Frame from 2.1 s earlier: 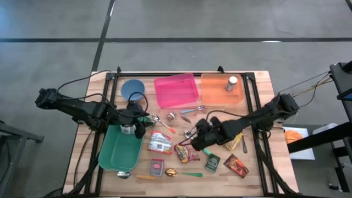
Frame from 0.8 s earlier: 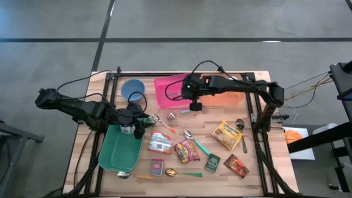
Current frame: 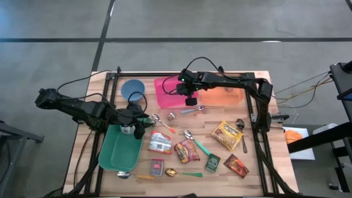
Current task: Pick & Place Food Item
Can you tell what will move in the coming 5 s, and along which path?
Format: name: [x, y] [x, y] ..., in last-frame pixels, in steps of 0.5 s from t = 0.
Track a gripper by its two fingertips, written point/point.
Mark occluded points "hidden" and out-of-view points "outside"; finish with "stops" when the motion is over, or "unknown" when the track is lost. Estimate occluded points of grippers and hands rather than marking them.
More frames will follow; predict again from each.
silver spoon: [177, 94] [174, 96] [175, 98] [176, 100] stops
robot's right gripper: [182, 92]/[182, 92] [179, 95]/[179, 95] [180, 98]/[180, 98] [181, 100]/[181, 99] [182, 102]/[182, 102] [182, 103]/[182, 101] [182, 104]/[183, 99] [189, 101]/[191, 95] [208, 114]/[212, 109] [219, 124]/[222, 122] [227, 131]/[229, 130]

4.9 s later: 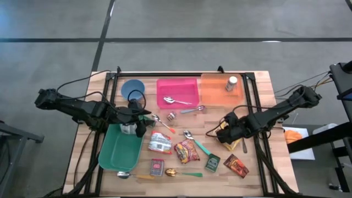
robot's right gripper: [225, 130]/[227, 129] [229, 133]/[231, 132] [229, 137]/[234, 134] [226, 147]/[233, 141] [230, 152]/[236, 144] [229, 153]/[235, 146] [229, 151]/[235, 145] [229, 149]/[236, 143] [231, 146]/[236, 142] [232, 144]/[232, 144] [229, 145]/[229, 144]

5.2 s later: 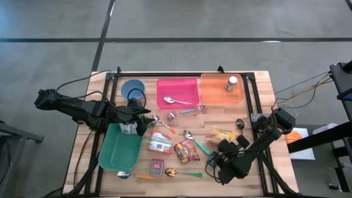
yellow snack packet: [222, 137] [211, 140] [205, 139] [197, 140] [186, 140] [182, 142] [182, 147] [181, 151] [178, 150] stops
robot's left gripper: [151, 111]/[155, 119] [151, 112]/[155, 119] [153, 112]/[157, 120] [161, 119]/[162, 128] [171, 128]/[170, 138] [175, 129]/[174, 139] [175, 132]/[173, 143] [174, 135]/[172, 145] [173, 139]/[170, 149] [173, 139]/[170, 149] [172, 144]/[171, 146]
robot's right gripper: [226, 144]/[227, 144] [217, 140]/[217, 140] [210, 138]/[210, 138] [205, 138]/[205, 138] [193, 138]/[193, 137] [187, 141]/[187, 140] [187, 144]/[187, 144] [187, 148]/[187, 148] [183, 147]/[183, 147] [182, 147]/[182, 147] [179, 148]/[179, 148]

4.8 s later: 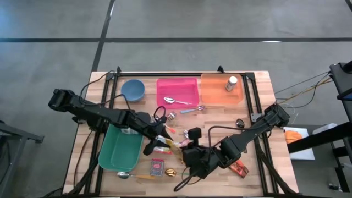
yellow snack packet: [176, 150] [176, 150] [178, 148] [169, 136] [153, 130] [139, 128] [133, 128] [132, 131] [130, 135] stops
robot's left gripper: [172, 142]/[170, 148] [172, 143]/[172, 144] [173, 139]/[173, 139] [163, 127]/[163, 127] [146, 122]/[146, 122] [134, 121]/[134, 121] [125, 124]/[125, 124] [126, 126]/[126, 126] [123, 126]/[123, 126] stops
robot's right gripper: [180, 148]/[180, 148] [179, 148]/[179, 148] [180, 150]/[180, 142] [184, 149]/[185, 137] [193, 144]/[195, 133] [201, 141]/[202, 131] [201, 141]/[202, 131] [201, 142]/[201, 132] [200, 142]/[201, 132] stops

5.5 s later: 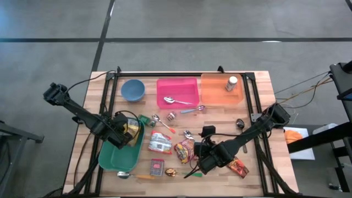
yellow snack packet: [129, 136] [128, 143] stops
robot's left gripper: [122, 127]/[123, 127] [120, 125]/[124, 129] [108, 124]/[114, 129] [106, 126]/[112, 130] [105, 127]/[112, 131] [105, 127]/[112, 131] [105, 127]/[112, 131] [105, 127]/[112, 131] [106, 128]/[113, 132] [117, 130]/[123, 134] [136, 134]/[140, 140]

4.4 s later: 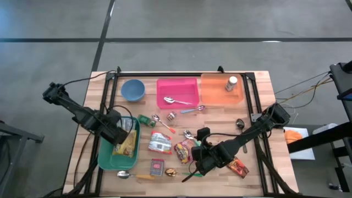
teal-handled spoon: [197, 143] [197, 143] [197, 143] [197, 143] [197, 143] [197, 143] [197, 143] [197, 143] [198, 143] [197, 141] [194, 134]
robot's left gripper: [113, 128]/[120, 132] [134, 134]/[138, 139] [145, 134]/[148, 141] [151, 138]/[152, 146] stops
robot's right gripper: [195, 146]/[194, 136] [195, 146]/[194, 137] [194, 147]/[193, 137] [192, 148]/[190, 139] [179, 153]/[181, 142] [191, 141]/[197, 132] [197, 140]/[203, 132] [197, 144]/[202, 137] [198, 143]/[201, 139] [199, 141]/[199, 140] [192, 128]/[192, 127]

